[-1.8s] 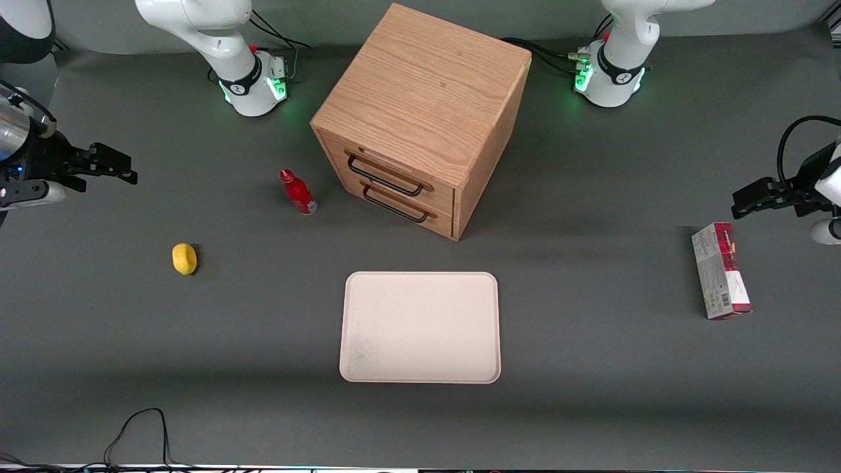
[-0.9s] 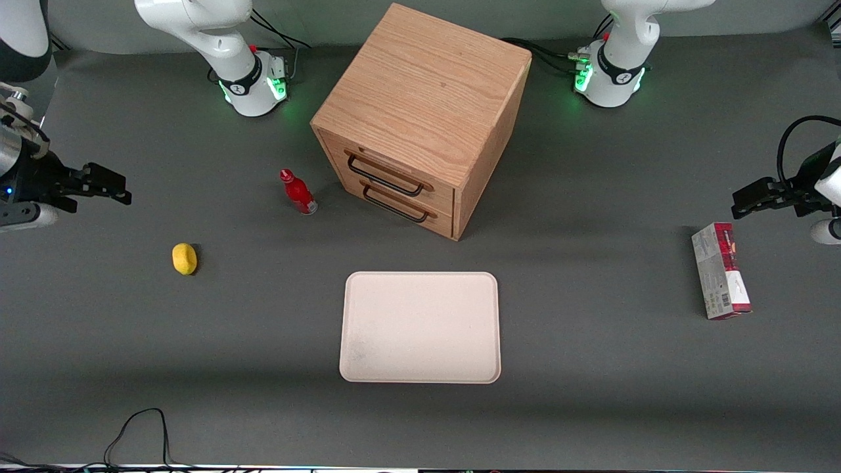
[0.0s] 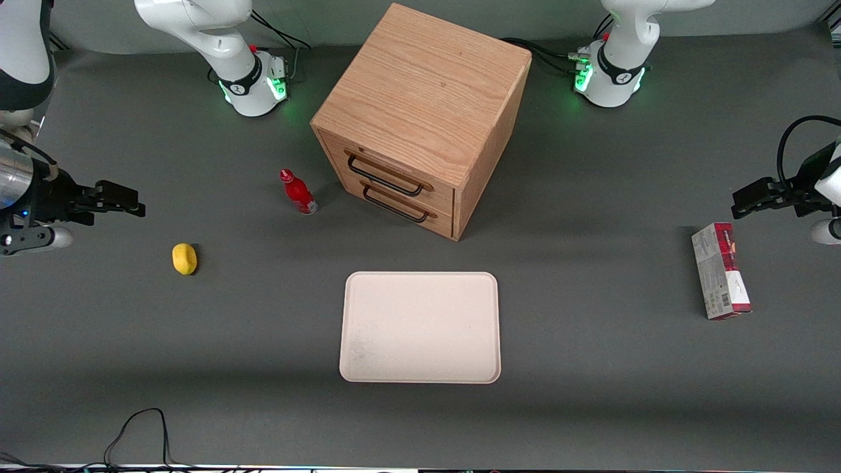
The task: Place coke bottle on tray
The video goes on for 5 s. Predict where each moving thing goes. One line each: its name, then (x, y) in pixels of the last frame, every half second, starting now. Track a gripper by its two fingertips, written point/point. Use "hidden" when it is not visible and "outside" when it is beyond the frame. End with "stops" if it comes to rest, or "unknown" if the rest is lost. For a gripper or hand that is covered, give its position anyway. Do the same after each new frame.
red coke bottle: (298, 192) (298, 192) (298, 192) (298, 192) (298, 192) (298, 192) (298, 192) (298, 192) (297, 194) (283, 197) (258, 210)
gripper: (95, 220)/(142, 212) (178, 202)/(226, 198) (214, 178)/(259, 175) (237, 182)/(275, 180) (262, 181)/(298, 179) (270, 170)/(304, 168) (273, 172)/(305, 169) (283, 174)/(295, 173) (283, 174)/(294, 173) (271, 178)/(283, 177) (231, 186)/(244, 187)

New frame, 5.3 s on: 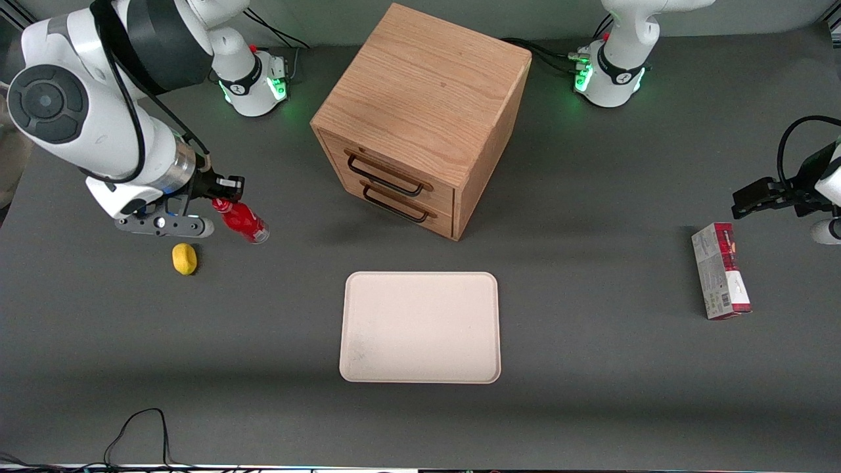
red coke bottle: (242, 219) (258, 245) (299, 293) (321, 316) (340, 313) (346, 322) (350, 340) (353, 348) stops
gripper: (221, 196)/(235, 197) (237, 221)/(252, 222) (287, 278)/(300, 281) (309, 297)/(321, 300) (329, 289)/(341, 294) (336, 304)/(347, 309) (339, 321)/(350, 325) (342, 328)/(353, 334) (330, 322)/(364, 339) (328, 323)/(364, 340) (292, 291)/(332, 306)

